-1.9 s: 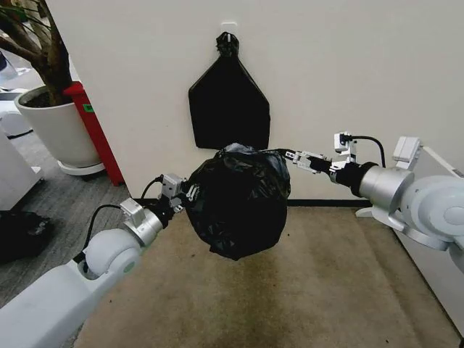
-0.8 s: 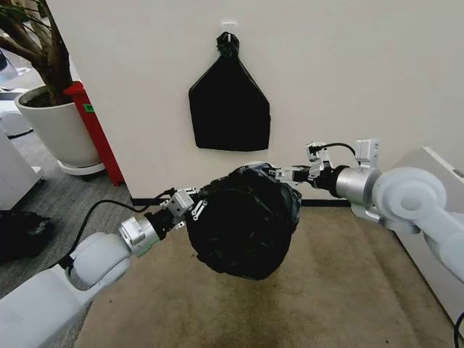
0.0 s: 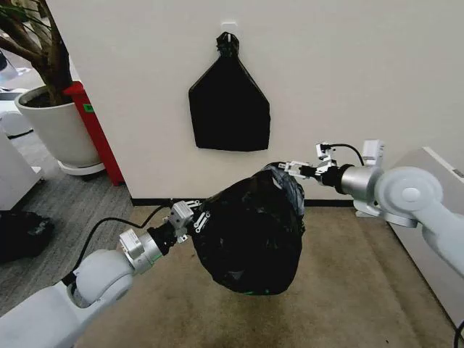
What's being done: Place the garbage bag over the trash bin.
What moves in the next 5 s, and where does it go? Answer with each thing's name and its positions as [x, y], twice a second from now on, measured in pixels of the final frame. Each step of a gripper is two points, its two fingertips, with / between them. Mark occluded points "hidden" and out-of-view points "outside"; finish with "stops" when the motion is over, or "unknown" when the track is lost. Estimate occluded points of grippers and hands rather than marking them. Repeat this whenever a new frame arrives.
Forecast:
black garbage bag: [249, 230] [252, 231] [251, 232] [249, 229] [249, 227] [246, 212] [241, 198] [238, 190] [238, 188] stops
white trash bin: [251, 228] [252, 228] [253, 228] [253, 227] [252, 224] [249, 213] [244, 202] [242, 197] [244, 197] stops
robot's left gripper: [221, 197]/[221, 197] [218, 197]/[218, 197] [217, 197]/[217, 197] [215, 196]/[215, 196] [212, 196]/[213, 196] [208, 190]/[208, 190] [201, 189]/[202, 189] [201, 197]/[202, 197] [206, 202]/[206, 202] [207, 199]/[207, 199] [208, 198]/[208, 197]
robot's right gripper: [297, 165]/[276, 161] [293, 174]/[279, 158] [303, 185]/[287, 165] [315, 181]/[300, 160] [326, 187]/[312, 165] [325, 185]/[307, 172] [327, 200]/[309, 194] [313, 222]/[295, 217] [301, 226]/[286, 212] [294, 244]/[276, 229] [298, 256]/[279, 241]

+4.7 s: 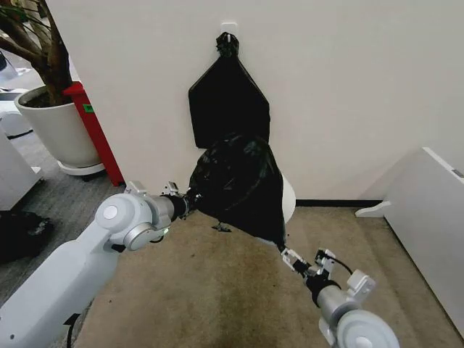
black garbage bag: [239, 186] [239, 184] [232, 186] [229, 198] [231, 208] [233, 208] [234, 203] [236, 199] [234, 198] [232, 197] [232, 195]
white trash bin: [248, 197] [247, 196] [237, 194] [231, 200] [232, 206] [233, 207] [235, 203] [236, 199] [234, 198] [232, 197] [232, 195]
robot's left gripper: [207, 198]/[207, 198] [207, 197]/[207, 197] [200, 194]/[200, 194] [193, 197]/[194, 197] [198, 202]/[198, 202] [198, 198]/[199, 198] [201, 195]/[202, 195] [206, 189]/[207, 189] [203, 185]/[203, 185] [197, 187]/[197, 187] [196, 185]/[196, 185]
robot's right gripper: [300, 257]/[280, 243] [297, 253]/[277, 238] [318, 237]/[295, 223] [333, 172]/[302, 168] [290, 165]/[272, 169] [256, 175]/[253, 175] [241, 183]/[241, 183] [239, 187]/[239, 187] [248, 197]/[248, 197] [225, 185]/[225, 185] [223, 192]/[223, 192]

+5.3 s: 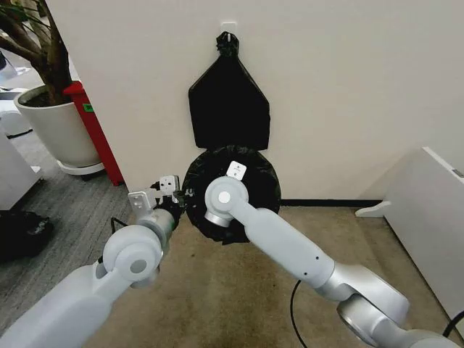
robot's right gripper: [222, 193]/[222, 193] [221, 194]/[221, 194] [238, 198]/[238, 197] [222, 192]/[222, 192] [225, 193]/[225, 193] [224, 193]/[224, 193] [219, 190]/[219, 190] [223, 192]/[223, 192] [221, 195]/[221, 195] [238, 201]/[238, 201] [230, 198]/[230, 198]

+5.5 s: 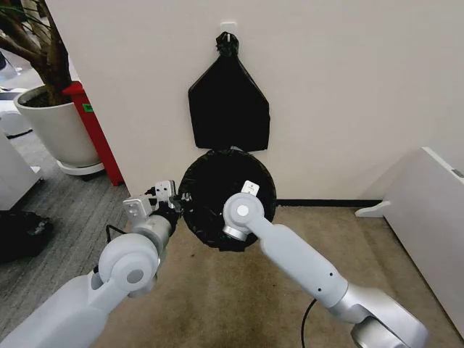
black garbage bag: [228, 200] [228, 199] [228, 197] [230, 199] [228, 199] [216, 203] [223, 201] [231, 200] [236, 205] stops
white trash bin: [228, 200] [228, 199] [228, 197] [230, 199] [228, 199] [216, 203] [223, 202] [231, 202] [236, 205] stops
robot's left gripper: [190, 188]/[190, 188] [191, 189]/[191, 189] [190, 187]/[190, 187] [192, 188]/[192, 188] [190, 188]/[191, 188] [183, 194]/[183, 194] [192, 188]/[192, 188] [198, 180]/[198, 180] [202, 182]/[202, 182] [204, 182]/[205, 183] [202, 192]/[202, 192]
robot's right gripper: [231, 214]/[231, 214] [221, 204]/[220, 204] [218, 210]/[217, 210] [222, 195]/[221, 195] [223, 199]/[223, 199] [212, 187]/[207, 185] [260, 125]/[241, 116] [274, 151]/[255, 141] [282, 162]/[262, 152] [287, 168]/[267, 157] [292, 155]/[275, 139]

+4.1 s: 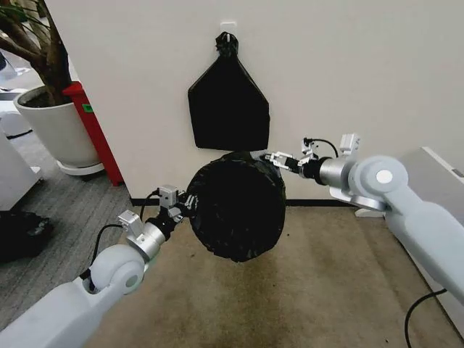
black garbage bag: [236, 206] [235, 207] [234, 207] [234, 208] [234, 208] [235, 208] [236, 208] [232, 210] [232, 223] [244, 238] [253, 250]
white trash bin: [237, 206] [237, 206] [237, 207] [238, 209] [239, 212] [241, 213] [242, 213] [237, 214] [233, 225] [243, 238] [252, 250]
robot's left gripper: [203, 182]/[203, 182] [205, 183]/[205, 183] [201, 193]/[201, 193] [199, 201]/[199, 201] [203, 219]/[203, 218] [203, 220]/[203, 220] [203, 219]/[203, 219] [204, 216]/[205, 215] [192, 222]/[192, 222] [215, 232]/[215, 232] [229, 244]/[229, 244]
robot's right gripper: [283, 165]/[263, 156] [286, 166]/[267, 156] [299, 157]/[283, 140] [309, 199]/[297, 184] [296, 231]/[283, 220] [290, 258]/[274, 243] [293, 270]/[275, 254] [288, 259]/[271, 242] [333, 231]/[315, 210] [346, 233]/[325, 212] [346, 232]/[326, 211]

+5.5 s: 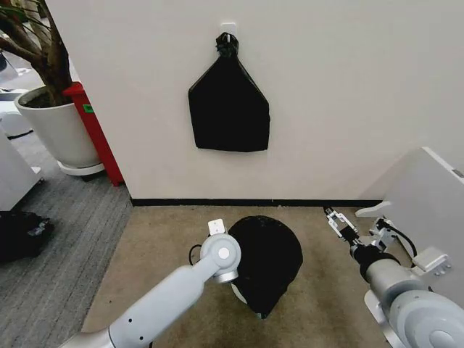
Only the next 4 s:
robot's left gripper: [229, 252]/[229, 252] [223, 253]/[233, 250] [203, 257]/[227, 248] [202, 251]/[227, 241] [207, 248]/[231, 240] [179, 206]/[206, 212] [134, 212]/[165, 220] [98, 228]/[138, 233] [100, 238]/[140, 241]
robot's right gripper: [346, 228]/[327, 206] [345, 229]/[326, 207] [344, 230]/[325, 208] [336, 234]/[317, 212] [335, 235]/[316, 213] [348, 219]/[321, 205] [356, 224]/[322, 221] [357, 244]/[322, 240] [358, 244]/[322, 242]

